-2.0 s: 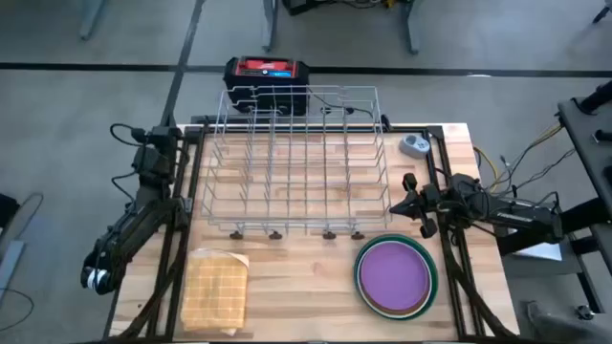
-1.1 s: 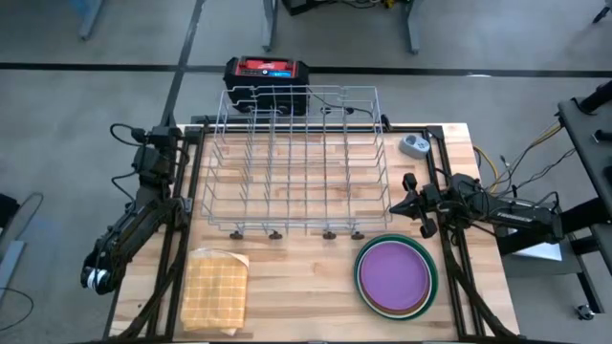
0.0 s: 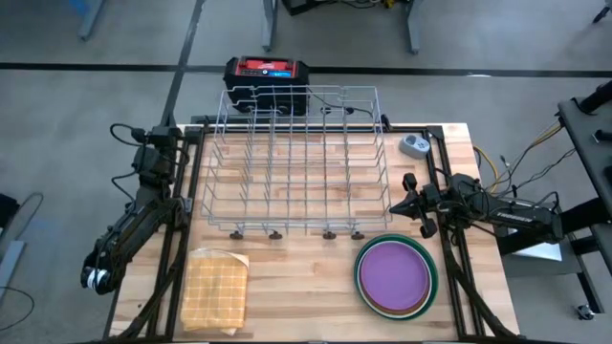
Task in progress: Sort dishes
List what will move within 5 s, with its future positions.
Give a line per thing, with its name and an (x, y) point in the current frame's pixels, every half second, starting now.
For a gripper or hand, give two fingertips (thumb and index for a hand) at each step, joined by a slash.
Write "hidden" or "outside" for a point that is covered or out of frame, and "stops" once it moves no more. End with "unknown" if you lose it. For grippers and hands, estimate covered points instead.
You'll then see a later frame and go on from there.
robot's left gripper: (171, 109)/(171, 109) (171, 109)/(171, 109) (171, 109)/(171, 109) (170, 109)/(170, 109) (171, 109)/(171, 109) (188, 115)/(188, 115) (193, 135)/(193, 135) (193, 113)/(193, 113) (205, 126)/(205, 126) (231, 172)/(231, 172) (245, 188)/(245, 188)
robot's right gripper: (389, 210)/(389, 210) (389, 210)/(389, 210) (389, 210)/(389, 210) (389, 210)/(389, 210) (389, 210)/(389, 210) (389, 210)/(389, 210) (390, 209)/(390, 209) (396, 204)/(396, 204) (410, 192)/(410, 192) (400, 188)/(400, 188) (394, 211)/(394, 211)

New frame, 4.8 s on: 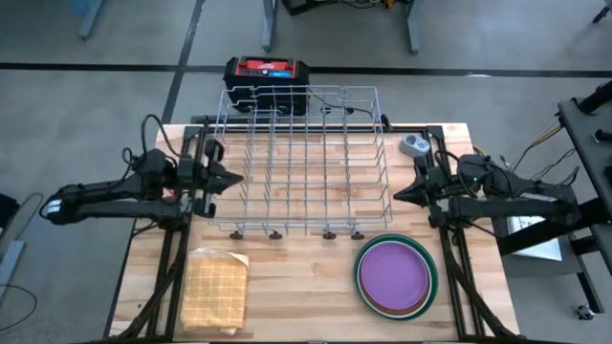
purple plate: (394, 275) (394, 275) (394, 275) (394, 275) (394, 275) (394, 275) (394, 275) (395, 275) (395, 273) (384, 238) (362, 153)
robot's left gripper: (242, 177)/(242, 177) (259, 196)/(259, 196) (269, 209)/(269, 209) (267, 198)/(267, 198) (269, 198)/(269, 198) (269, 199)/(269, 199) (269, 199)/(269, 199) (269, 199)/(269, 199) (269, 199)/(269, 199) (266, 197)/(266, 197) (241, 197)/(241, 197)
robot's right gripper: (393, 196)/(393, 196) (397, 219)/(397, 219) (411, 227)/(411, 227) (413, 243)/(413, 243) (405, 252)/(405, 247) (399, 249)/(400, 237) (396, 249)/(397, 242) (397, 245)/(397, 244) (400, 242)/(400, 242) (391, 217)/(391, 217) (393, 130)/(393, 130)

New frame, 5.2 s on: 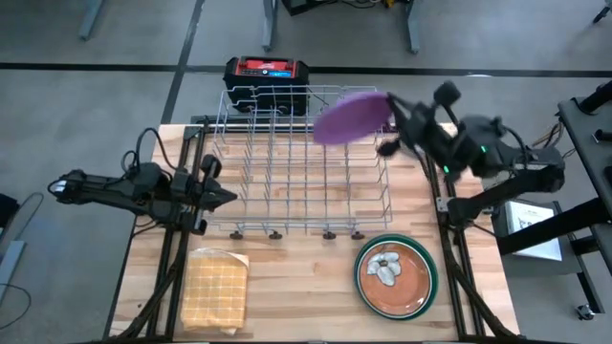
purple plate: (353, 118) (338, 77) (325, 81) (313, 81) (313, 80) (308, 80) (305, 89) (305, 92) (300, 90) (293, 103) (295, 108)
human hand: outside outside outside (379, 318)/(389, 308) (374, 305)/(383, 293) (365, 296)/(372, 283) (357, 294)/(365, 283) (354, 294)/(361, 281) (351, 298)/(358, 286) (342, 309)/(347, 298) (341, 312)/(345, 301)
robot's right gripper: (387, 98)/(387, 98) (370, 60)/(370, 60) (349, 63)/(349, 63) (337, 61)/(337, 61) (335, 64)/(335, 64) (328, 64)/(328, 64) (324, 69)/(324, 69) (321, 78)/(321, 78) (318, 71)/(318, 71) (308, 83)/(308, 83) (308, 88)/(308, 88)

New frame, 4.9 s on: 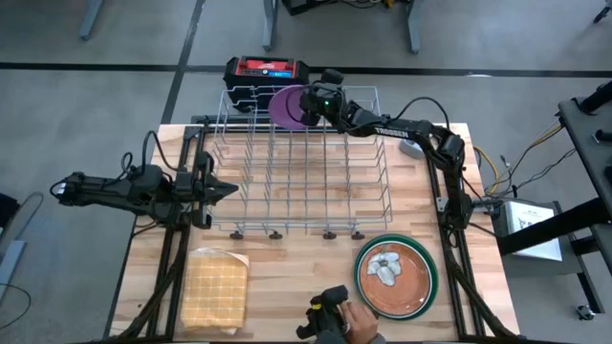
human hand: (340, 312)/(345, 301) (341, 312)/(346, 300) (342, 316)/(347, 302) (343, 319)/(349, 303) (343, 322)/(350, 305) (343, 330)/(349, 313) (344, 329)/(351, 313) (349, 316)/(358, 304) (348, 315)/(357, 303) (346, 315)/(356, 304) outside
robot's right gripper: (308, 87)/(308, 87) (308, 90)/(309, 87) (310, 92)/(313, 83) (307, 97)/(311, 85) (309, 99)/(315, 83) (305, 104)/(311, 86) (304, 99)/(312, 84) (318, 90)/(318, 90) (314, 97)/(314, 97) (318, 88)/(318, 88) (335, 116)/(335, 116)

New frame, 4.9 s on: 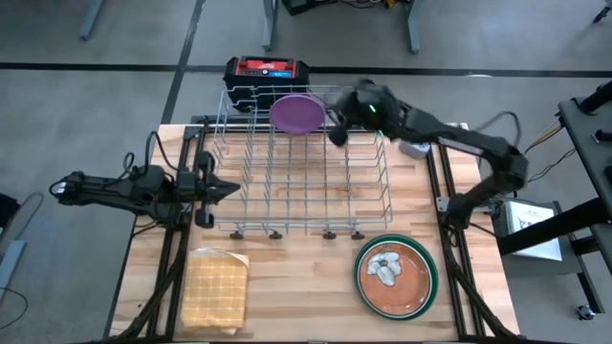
robot's left gripper: (239, 187)/(239, 187) (253, 193)/(253, 193) (277, 198)/(277, 198) (326, 220)/(326, 220) (343, 230)/(343, 230) (334, 221)/(334, 221) (330, 239)/(330, 239) (345, 262)/(345, 262) (346, 281)/(346, 281) (354, 288)/(354, 288) (360, 288)/(360, 288)
robot's right gripper: (329, 105)/(329, 105) (362, 170)/(362, 170) (367, 200)/(367, 200) (367, 215)/(367, 215) (376, 224)/(376, 224) (398, 235)/(398, 235) (417, 249)/(417, 248) (424, 261)/(426, 255) (424, 266)/(429, 257) (419, 267)/(423, 258) (414, 266)/(418, 257)

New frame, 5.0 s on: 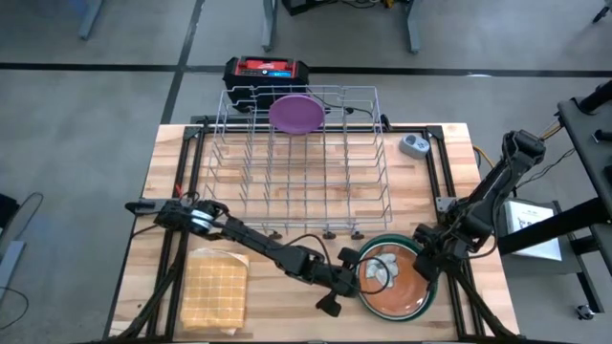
brown plate with white flower: (393, 280) (394, 281) (396, 281) (397, 280) (399, 280) (401, 279) (404, 279) (403, 274) (390, 257) (379, 213) (368, 168)
robot's left gripper: (360, 288)/(360, 288) (361, 287)/(361, 287) (361, 284)/(361, 284) (364, 274)/(364, 274) (365, 274)/(365, 274) (362, 275)/(362, 275) (364, 277)/(364, 277) (360, 278)/(360, 278) (347, 273)/(347, 273) (309, 240)/(309, 240) (279, 202)/(279, 202)
robot's right gripper: (414, 266)/(418, 257) (409, 264)/(413, 256) (407, 261)/(410, 255) (404, 260)/(406, 255) (408, 255)/(408, 254) (411, 256)/(411, 256) (412, 255)/(412, 255) (411, 250)/(411, 250) (406, 233)/(406, 233) (416, 181)/(416, 181) (432, 132)/(432, 132)

